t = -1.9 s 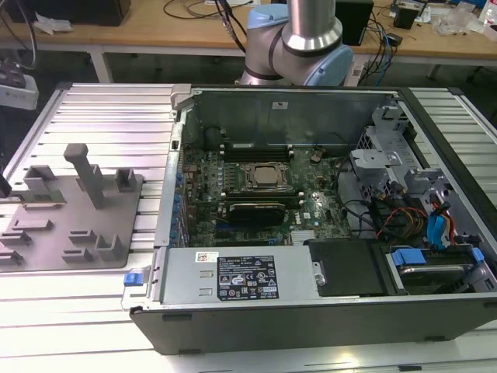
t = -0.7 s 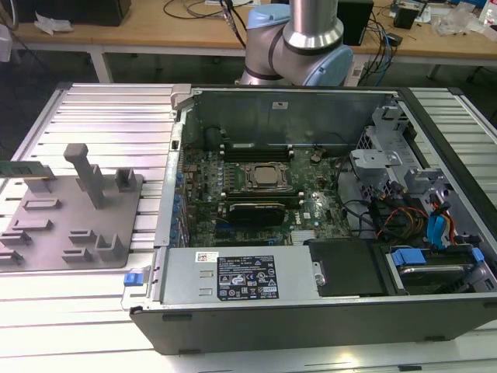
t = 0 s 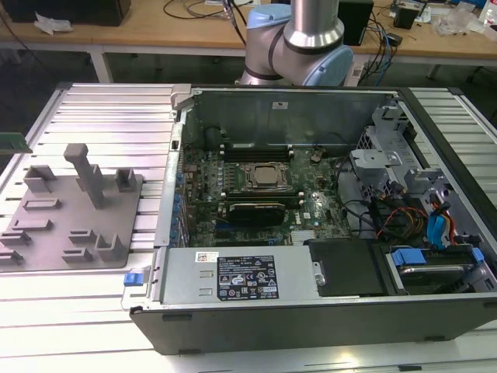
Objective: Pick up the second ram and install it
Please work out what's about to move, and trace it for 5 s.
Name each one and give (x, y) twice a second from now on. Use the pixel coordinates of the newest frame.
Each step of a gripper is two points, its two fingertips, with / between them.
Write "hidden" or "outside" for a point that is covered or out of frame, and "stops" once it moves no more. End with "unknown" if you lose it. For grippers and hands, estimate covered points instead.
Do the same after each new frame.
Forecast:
green RAM stick: (8, 143) (6, 131) (6, 127) (7, 127) (14, 126) (20, 126) (27, 125) (47, 125) (76, 126) (104, 126) (134, 127)
gripper: outside outside outside outside outside outside (14, 135)/(14, 135) (45, 135)/(45, 135) (79, 135)/(79, 135) (100, 135)/(100, 135) (126, 135)/(126, 135)

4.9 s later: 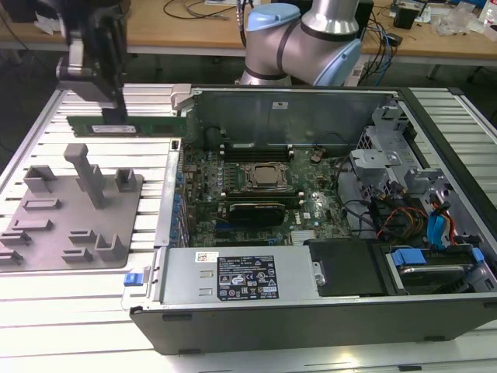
green RAM stick: (127, 127) (161, 127) (195, 128) (219, 128) (241, 128) (242, 126) (243, 128) (243, 130) (244, 132) stops
gripper: (118, 135)/(118, 135) (155, 136)/(155, 136) (181, 136)/(181, 136) (216, 136)/(216, 136) (229, 136)/(229, 136) (232, 132)/(232, 132) (233, 135)/(233, 135) (234, 137)/(234, 137) (233, 139)/(233, 139) stops

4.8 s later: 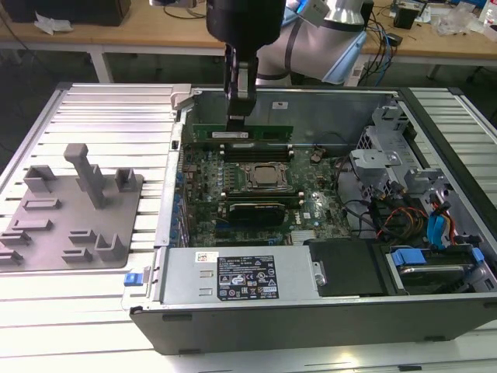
green RAM stick: (243, 133) (247, 137) (251, 141) (252, 145) (253, 149) (254, 153) (256, 155) stops
gripper: (233, 141)/(233, 141) (238, 145)/(238, 145) (240, 146)/(240, 146) (240, 146)/(240, 146) (240, 151)/(240, 151) (245, 159)/(245, 159) (247, 162)/(247, 162) (250, 164)/(250, 164) stops

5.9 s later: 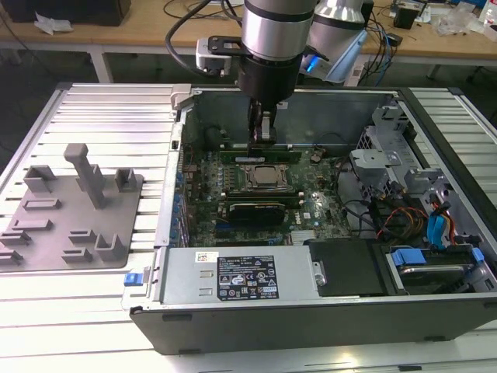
green RAM stick: (260, 158) (261, 160) (261, 162) (260, 166) (260, 170) (259, 175) (259, 179) (260, 182) (261, 185) stops
gripper: (251, 164)/(251, 164) (251, 164)/(251, 164) (251, 168)/(251, 168) (250, 172)/(250, 172) (250, 176)/(250, 176) (249, 181)/(249, 181) (249, 187)/(249, 187) (249, 190)/(249, 190) (251, 192)/(251, 192) (253, 194)/(253, 194) (254, 195)/(254, 195)

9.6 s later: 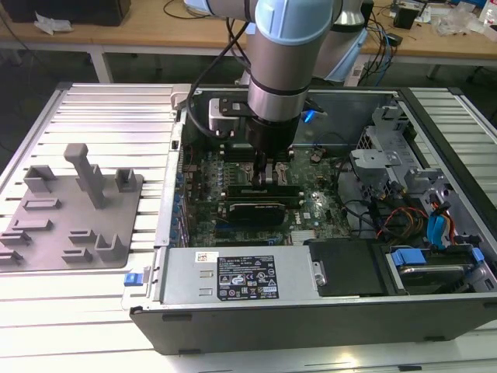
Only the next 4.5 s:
gripper: (255, 197)/(255, 197) (255, 197)/(255, 197) (254, 198)/(254, 198) (254, 198)/(254, 198) (254, 199)/(254, 199) (254, 200)/(254, 200) (254, 199)/(254, 202) (254, 195)/(254, 199) (255, 185)/(256, 189) (264, 185)/(265, 188)

